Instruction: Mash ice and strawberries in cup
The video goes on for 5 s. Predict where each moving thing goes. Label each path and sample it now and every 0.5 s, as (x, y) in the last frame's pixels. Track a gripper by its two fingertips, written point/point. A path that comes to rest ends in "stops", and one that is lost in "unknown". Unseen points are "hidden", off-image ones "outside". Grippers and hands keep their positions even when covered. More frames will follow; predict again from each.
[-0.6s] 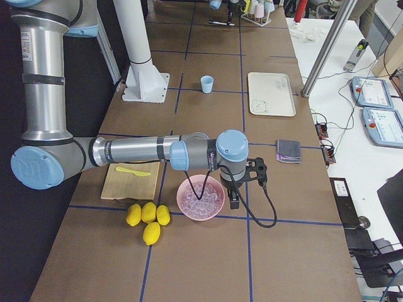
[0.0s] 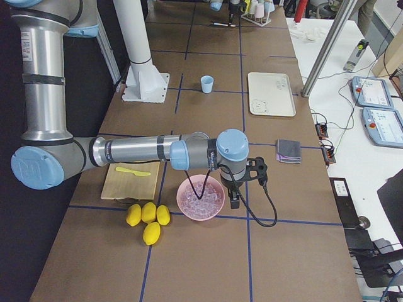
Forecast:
robot's left gripper: (228, 24)/(228, 26) (229, 23)/(228, 27) (230, 19)/(230, 25) (236, 9)/(235, 14) outside outside stops
robot's right gripper: (231, 181)/(234, 204) (231, 181)/(234, 203) (231, 180)/(234, 203) (231, 181)/(234, 203) (230, 181)/(233, 204) (229, 181)/(232, 204) (229, 182)/(231, 205) (226, 185)/(228, 208) (223, 188)/(224, 211) stops

